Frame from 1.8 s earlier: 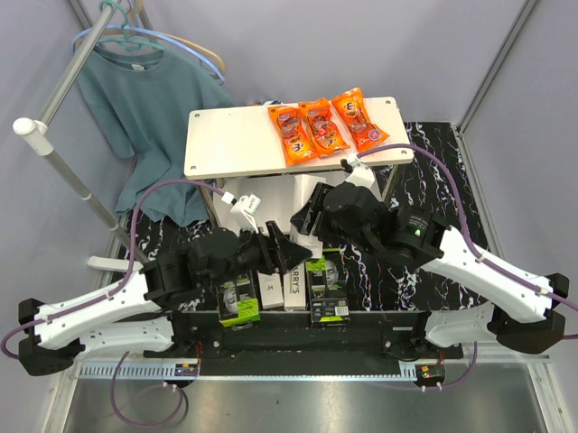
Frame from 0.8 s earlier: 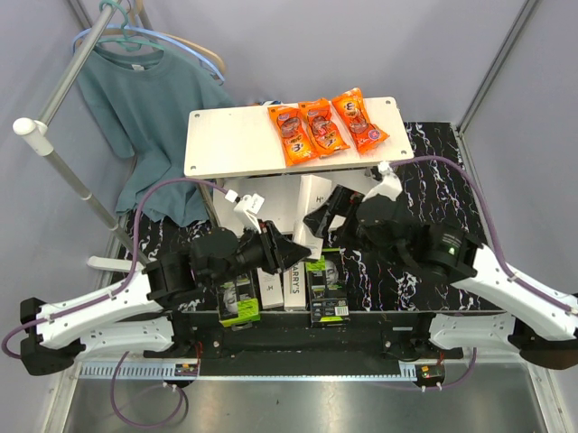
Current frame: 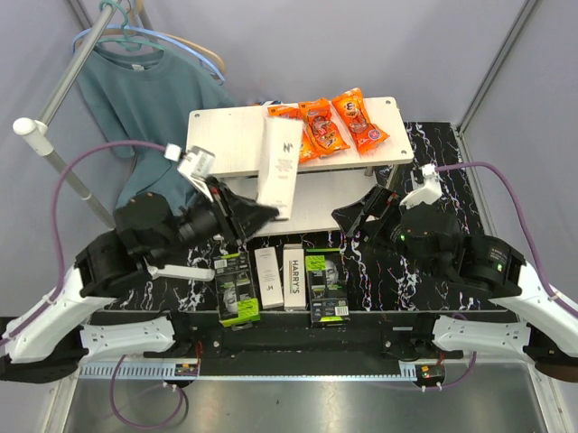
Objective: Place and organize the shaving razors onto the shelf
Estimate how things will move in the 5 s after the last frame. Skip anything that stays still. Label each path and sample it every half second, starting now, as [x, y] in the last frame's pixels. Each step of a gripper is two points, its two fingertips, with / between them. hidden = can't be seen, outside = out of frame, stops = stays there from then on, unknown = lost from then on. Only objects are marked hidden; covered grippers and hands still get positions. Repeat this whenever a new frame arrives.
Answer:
white H razor box with black end: [279, 168] [268, 117] [261, 98] [258, 113] [266, 117] [277, 118] [287, 118] [290, 121] [288, 125] [286, 129] [280, 133]
orange razor bag: [293, 135] [293, 135] [293, 135] [293, 135] [294, 135] [303, 135] [312, 135] stops
orange razor bag: [323, 127] [323, 127] [323, 127] [323, 127] [323, 127] [330, 126] [337, 126] stops
robot's left gripper: [273, 207]/[278, 210] [261, 144]/[266, 144] [255, 125]/[259, 122] [260, 145]/[263, 141] [266, 143]/[269, 139] [279, 143]/[282, 139] [289, 144]/[292, 139] [285, 145]/[288, 141] [280, 152]/[290, 138] [277, 155]/[291, 139] [255, 159]/[279, 146]
robot's right gripper: [336, 212]/[364, 222] [336, 213]/[364, 223] [336, 216]/[364, 226] [340, 219]/[367, 228] [342, 220]/[369, 230] [344, 220]/[370, 230] [346, 220]/[372, 230] stops

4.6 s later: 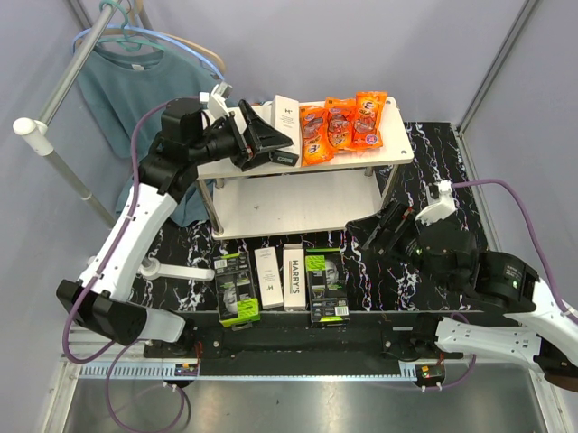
robot's left gripper: [276, 156]/[291, 141] [252, 159]/[277, 147] [245, 162]/[271, 153] [236, 237]/[260, 235] [228, 282]/[254, 275] [236, 281]/[262, 274] [256, 279]/[284, 274] [259, 281]/[287, 277] [260, 282]/[286, 276] [257, 277]/[279, 271] [261, 276]/[283, 271]
robot's right gripper: [348, 224]/[373, 234] [347, 224]/[373, 234] [343, 223]/[369, 233] [326, 234]/[354, 242] [315, 246]/[345, 252] [316, 250]/[345, 256] [321, 251]/[350, 257] [325, 254]/[354, 260] [325, 257]/[354, 263] stops

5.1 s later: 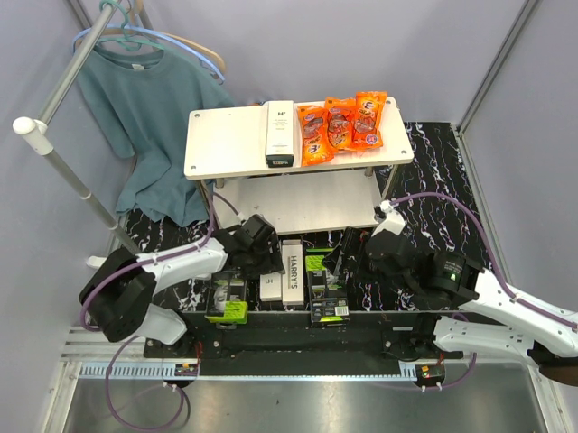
white H razor box: [271, 272] [272, 271] [271, 276] [270, 282] [268, 288] [290, 286] [300, 282] [308, 284] [321, 284] [328, 286] [317, 291]
robot's left gripper: [260, 276]/[282, 271] [260, 277]/[280, 272] [260, 275]/[277, 272] [250, 282]/[266, 280] [258, 290]/[274, 294] [282, 286]/[299, 292] [295, 285]/[311, 291] [295, 280]/[318, 291] [280, 270]/[305, 279] [299, 282]/[313, 293] [306, 287]/[317, 295]
robot's right gripper: [324, 261]/[353, 267] [323, 264]/[352, 269] [323, 265]/[352, 270] [316, 266]/[344, 271] [302, 269]/[327, 273] [297, 275]/[320, 280] [302, 273]/[320, 279] [309, 272]/[315, 274] [322, 273]/[327, 274] [327, 275]/[332, 276] [317, 279]/[323, 279]

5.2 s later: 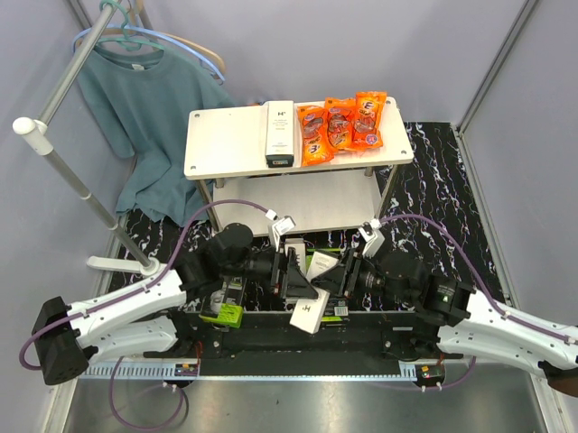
white H razor box: [314, 292] [320, 293] [319, 289] [307, 253] [288, 194] [262, 130] [243, 107] [240, 120] [243, 122] [248, 126] [252, 132]
robot's left gripper: [308, 287]/[318, 294] [314, 290]/[317, 293] [315, 293]/[318, 296] [297, 254]/[303, 259] [282, 197]/[289, 201] [252, 128]/[261, 129] [234, 113]/[242, 111] [226, 124]/[233, 121] [234, 127]/[241, 124] [241, 125]/[248, 121] [238, 130]/[253, 124]
robot's right gripper: [313, 281]/[319, 281] [315, 280]/[321, 279] [315, 275]/[330, 275] [327, 270]/[340, 270] [321, 272]/[336, 271] [321, 272]/[336, 272] [320, 273]/[336, 273] [321, 275]/[336, 275] stops

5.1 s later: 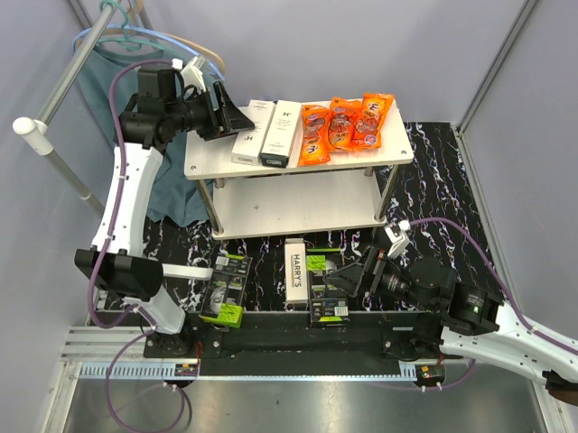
robot's left gripper: [238, 131]/[253, 125] [242, 144]/[258, 139] [245, 147]/[261, 143] [243, 133]/[260, 127] [240, 128]/[258, 121] [200, 137]/[228, 129] [220, 241]/[245, 240] [236, 272]/[260, 270] [267, 283]/[293, 284] [289, 276]/[315, 277] [295, 274]/[320, 275]
robot's right gripper: [325, 277]/[340, 278] [324, 278]/[339, 279] [324, 278]/[339, 279] [324, 278]/[339, 280] [326, 278]/[340, 280] [314, 281]/[334, 283] [306, 281]/[328, 284] [308, 280]/[329, 283] [317, 280]/[335, 283] [323, 282]/[341, 285] [325, 283]/[344, 286]

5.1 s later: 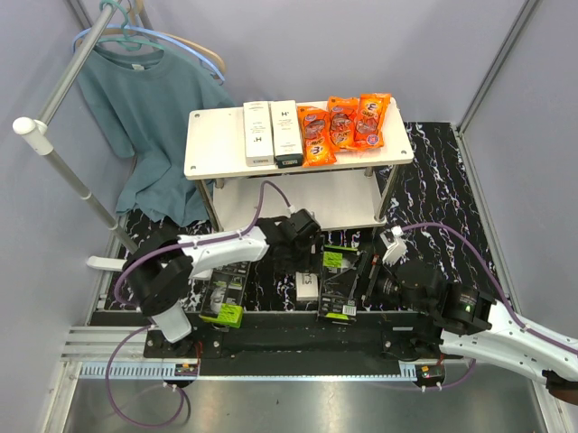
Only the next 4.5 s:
white Harry's razor box: [306, 269] [310, 268] [307, 269] [301, 271] [296, 269] [297, 284] [297, 288] [299, 282] [302, 279] [307, 282]
robot's left gripper: [296, 274]/[321, 275] [304, 270]/[328, 275] [289, 284]/[313, 293] [284, 289]/[302, 295] [280, 285]/[298, 291] [278, 306]/[297, 314] [280, 312]/[298, 320] [281, 304]/[300, 312] [279, 303]/[298, 311] [286, 305]/[305, 315]
robot's right gripper: [325, 283]/[344, 286] [326, 283]/[344, 286] [332, 281]/[349, 284] [339, 283]/[357, 287] [334, 279]/[352, 287] [317, 273]/[334, 282] [322, 270]/[336, 281] [322, 271]/[336, 282] [311, 267]/[324, 276] [311, 267]/[315, 270]

